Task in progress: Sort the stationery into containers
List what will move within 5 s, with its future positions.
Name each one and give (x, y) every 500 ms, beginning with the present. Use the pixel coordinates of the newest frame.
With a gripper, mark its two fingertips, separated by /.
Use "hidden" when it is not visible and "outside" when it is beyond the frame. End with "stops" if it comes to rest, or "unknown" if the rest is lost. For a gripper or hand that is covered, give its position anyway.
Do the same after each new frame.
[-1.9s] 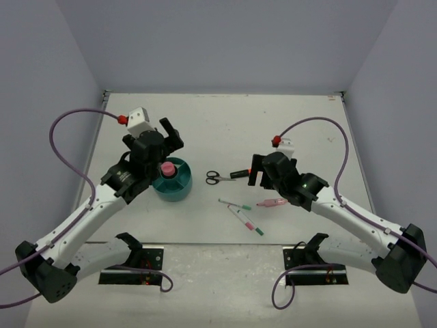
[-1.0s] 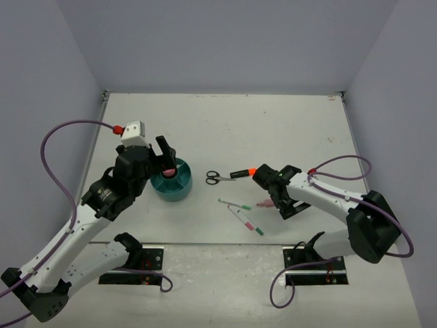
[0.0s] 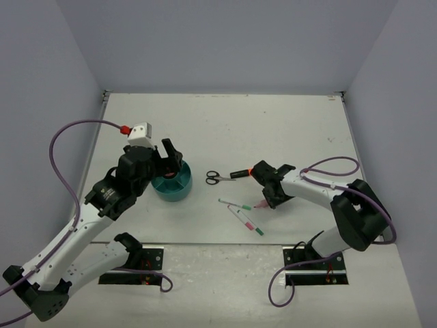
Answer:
translucent pink highlighter: (269, 202) (256, 178) (244, 163) (238, 164) (234, 164) (233, 171) (231, 182) (231, 185) stops
robot's left gripper: (155, 157)/(180, 154) (204, 169)/(218, 178) (232, 183)/(238, 190) (236, 179)/(239, 182) (237, 177)/(238, 178) (235, 177)/(235, 178) (233, 191)/(234, 192) (232, 202)/(232, 203) stops
robot's right gripper: (270, 198)/(273, 203) (257, 169)/(261, 172) (241, 158)/(246, 160) (235, 161)/(240, 162) (233, 160)/(238, 161) (231, 157)/(237, 158) (236, 150)/(261, 151) (235, 182)/(247, 166) (225, 196)/(230, 183) (229, 195)/(231, 188) (229, 196)/(230, 193)

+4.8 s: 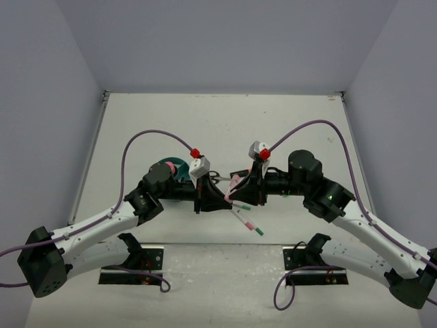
translucent pink highlighter: (232, 188) (232, 185) (231, 187) (232, 192) (233, 194) (229, 196) (224, 198) (222, 195) (222, 202) (233, 195) (235, 193)
robot's left gripper: (232, 203)/(232, 205) (231, 188)/(234, 208) (222, 176)/(229, 198) (230, 193)/(230, 208) (230, 202)/(229, 203) (229, 205)/(229, 206) (226, 204)/(226, 206) (223, 200)/(223, 202) (226, 189)/(227, 195) (224, 176)/(227, 197) (224, 179)/(227, 204)
robot's right gripper: (229, 195)/(230, 192) (232, 190)/(233, 187) (237, 183)/(238, 180) (237, 189)/(238, 186) (236, 188)/(237, 185) (226, 192)/(227, 189) (217, 196)/(217, 193) (215, 192)/(215, 189) (222, 189)/(223, 187) (233, 183)/(234, 182) (232, 183)/(233, 181)

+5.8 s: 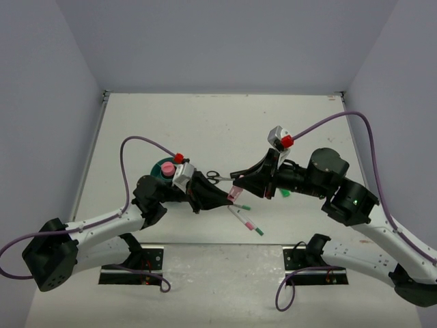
translucent pink highlighter: (236, 191) (235, 188) (234, 186) (231, 190) (228, 199) (223, 201) (196, 163) (181, 150) (176, 159) (173, 158) (161, 153)
robot's left gripper: (233, 198)/(233, 200) (233, 195)/(233, 197) (233, 190)/(233, 192) (228, 193)/(228, 194) (229, 191)/(230, 198) (218, 155)/(228, 173) (137, 143)/(164, 141) (128, 159)/(155, 162) (135, 158)/(161, 163) (136, 158)/(163, 163) (139, 158)/(165, 163)
robot's right gripper: (234, 180)/(235, 177) (233, 179)/(234, 176) (229, 178)/(231, 176) (218, 182)/(219, 180) (219, 184)/(220, 181) (217, 192)/(218, 190) (196, 151)/(198, 150) (170, 144)/(171, 142) (166, 155)/(167, 153) (163, 153)/(164, 151) (152, 145)/(153, 143)

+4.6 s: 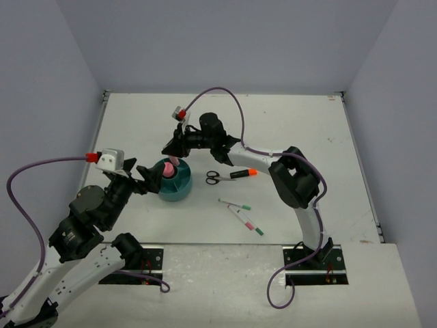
translucent pink highlighter: (173, 157) (158, 152) (152, 167) hidden hidden hidden hidden (158, 177) stops
robot's left gripper: (137, 158)/(163, 163) (139, 158)/(165, 163) (139, 158)/(165, 164) (139, 157)/(165, 164) (137, 158)/(163, 163) (131, 157)/(158, 160) (147, 157)/(174, 159) (152, 157)/(178, 161) stops
robot's right gripper: (163, 153)/(163, 151) (150, 146)/(151, 144) (141, 161)/(142, 159) (141, 163)/(144, 158) (149, 158)/(152, 152) (187, 153)/(192, 150) (224, 182)/(244, 174) (248, 211)/(255, 208) (248, 218)/(254, 215) (246, 216)/(251, 214) (247, 220)/(251, 218)

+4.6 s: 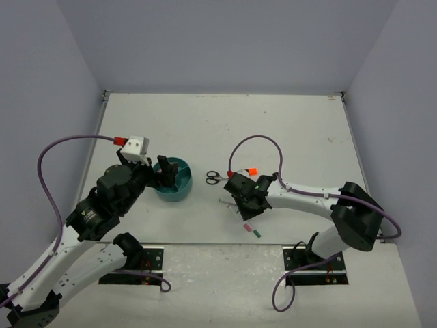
white marker with dark green cap: (249, 224) (250, 224) (252, 223) (246, 212) (234, 202) (231, 202) (224, 169) hidden hidden hidden (163, 165)
robot's left gripper: (151, 158)/(177, 163) (151, 158)/(177, 163) (153, 159)/(178, 164) (183, 162)/(203, 169) (223, 176)/(231, 186) (233, 186)/(234, 187) (197, 136)/(200, 136) (163, 133)/(165, 132) (163, 146)/(168, 145) (152, 141)/(177, 133) (149, 136)/(174, 131)
robot's right gripper: (246, 217)/(251, 215) (247, 221)/(251, 219) (248, 221)/(250, 220) (247, 209)/(249, 208) (232, 199)/(233, 198) (229, 198)/(230, 197) (240, 197)/(259, 187) (250, 210)/(264, 200) (240, 212)/(257, 202) (235, 215)/(248, 208) (235, 221)/(240, 218)

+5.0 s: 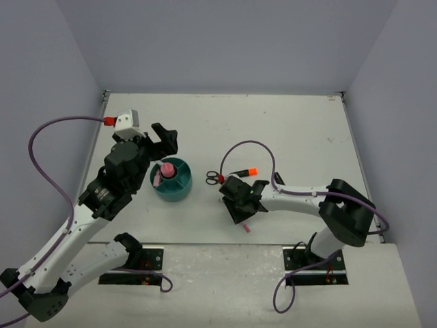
white marker with pink cap: (239, 219) (232, 210) (229, 201) (232, 192) (233, 173) hidden hidden (169, 163) (169, 163) (169, 163) hidden
white marker with light green cap: (235, 204) (235, 204) (235, 204) (235, 204) (235, 204) (235, 204) (235, 204) (235, 204) (235, 208) (239, 213) (233, 197)
robot's left gripper: (149, 136)/(175, 131) (159, 139)/(183, 139) (215, 159)/(225, 170) (238, 181)/(239, 184) (220, 142)/(221, 142) (163, 133)/(165, 132) (159, 144)/(167, 141) (144, 139)/(168, 131) (149, 139)/(174, 135) (159, 141)/(183, 140) (211, 153)/(223, 163)
robot's right gripper: (235, 221)/(241, 218) (232, 220)/(232, 220) (228, 200)/(228, 199) (232, 196)/(233, 196) (236, 195)/(253, 179) (236, 199)/(254, 185) (233, 202)/(251, 188) (229, 204)/(249, 193) (227, 209)/(235, 202) (235, 209)/(236, 208) (229, 192)/(229, 191)

